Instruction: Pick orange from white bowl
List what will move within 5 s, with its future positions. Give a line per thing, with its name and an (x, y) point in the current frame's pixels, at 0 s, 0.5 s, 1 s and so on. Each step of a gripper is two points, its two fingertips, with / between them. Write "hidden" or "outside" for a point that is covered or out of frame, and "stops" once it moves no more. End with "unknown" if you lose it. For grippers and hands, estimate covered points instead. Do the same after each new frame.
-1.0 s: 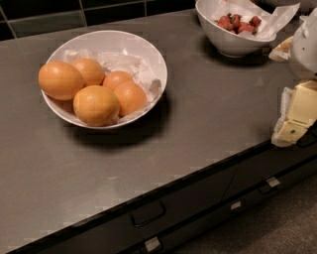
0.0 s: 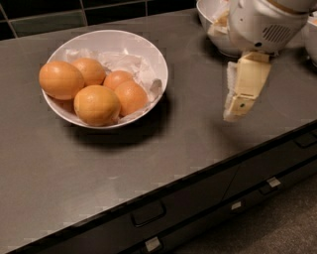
robot gripper: (229, 119)/(211, 33) (211, 113)/(189, 31) (188, 115)/(168, 33) (164, 118)/(148, 37) (143, 120)/(129, 41) (124, 121)/(110, 43) (112, 124)/(98, 51) (104, 128)/(92, 62) (98, 129)/(88, 72) (95, 127)/(87, 77) (93, 126)/(87, 79)

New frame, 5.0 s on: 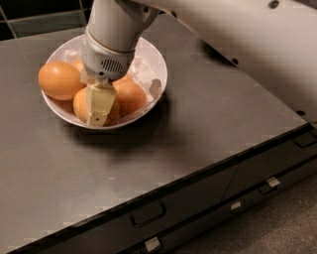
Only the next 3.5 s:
robot gripper: (93, 126)/(87, 79) (93, 126)/(87, 81) (93, 126)/(88, 82) (95, 128)/(90, 83) (98, 129)/(92, 83) (98, 125)/(93, 86) (98, 124)/(92, 85) (98, 124)/(91, 83)

